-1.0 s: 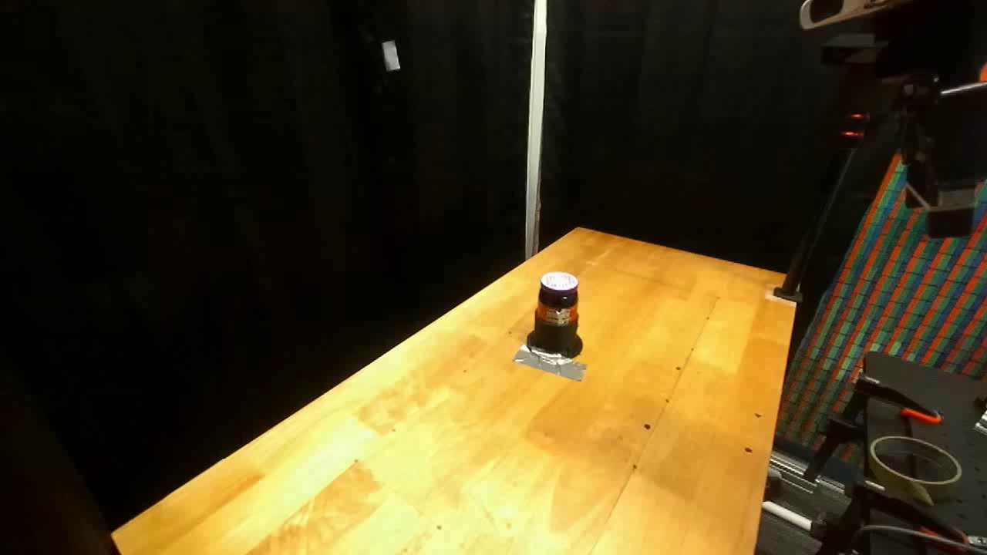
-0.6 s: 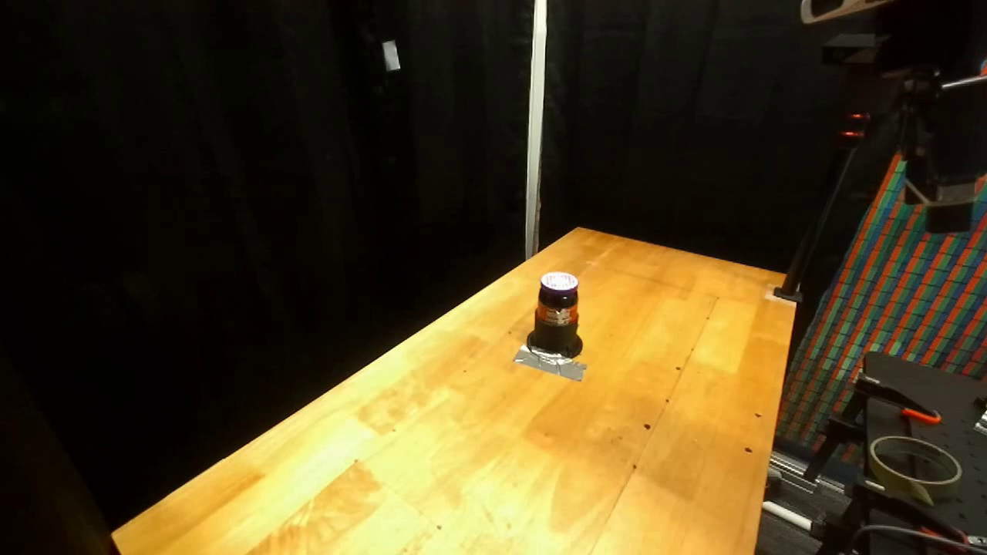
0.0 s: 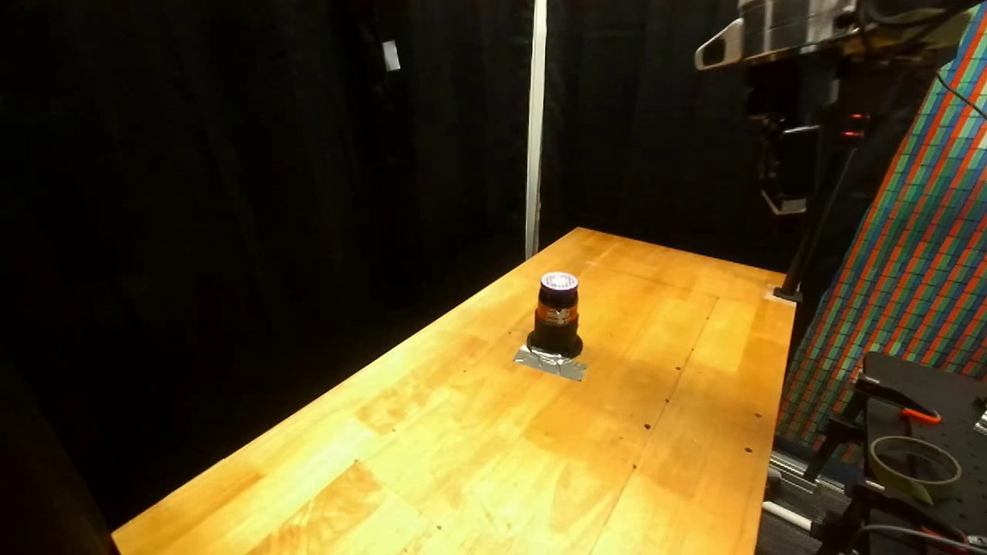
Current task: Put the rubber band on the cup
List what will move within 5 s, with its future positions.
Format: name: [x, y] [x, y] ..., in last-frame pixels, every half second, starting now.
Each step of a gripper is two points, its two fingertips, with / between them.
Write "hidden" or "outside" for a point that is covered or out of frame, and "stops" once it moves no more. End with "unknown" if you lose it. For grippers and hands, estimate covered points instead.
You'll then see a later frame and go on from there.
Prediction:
thin rubber band: hidden [630, 252] [566, 264] [555, 278] [554, 281] [548, 283] [545, 289] [554, 293] [566, 296] stops
gripper: [776, 207]/[790, 229] [634, 244]/[633, 264] [575, 257]/[567, 277] [561, 268]/[551, 289] [560, 270]/[550, 293] [555, 273]/[545, 296] [551, 277]/[540, 300] [571, 287]/[561, 309] [593, 287]/[585, 311] [603, 291]/[598, 313] [601, 309]/[600, 317]

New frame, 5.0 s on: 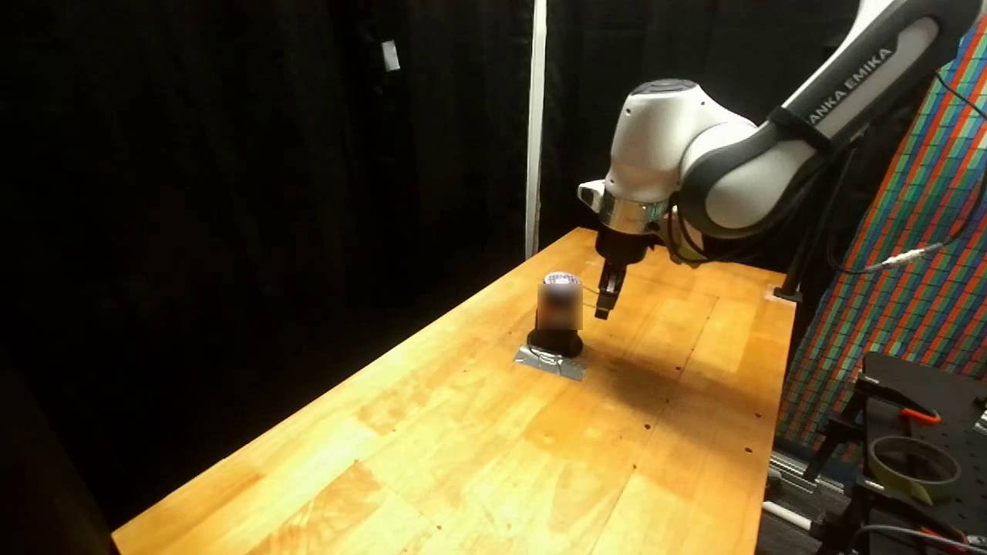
gripper: [601, 309]/[600, 317] [616, 300]/[614, 307] [615, 295]/[613, 301] [605, 291]/[603, 296] [620, 308]/[617, 312] [615, 309]/[611, 313] [618, 292]/[613, 297] [622, 288]/[617, 292] [619, 283]/[614, 287] [626, 291]/[622, 295] [637, 303]/[622, 327]

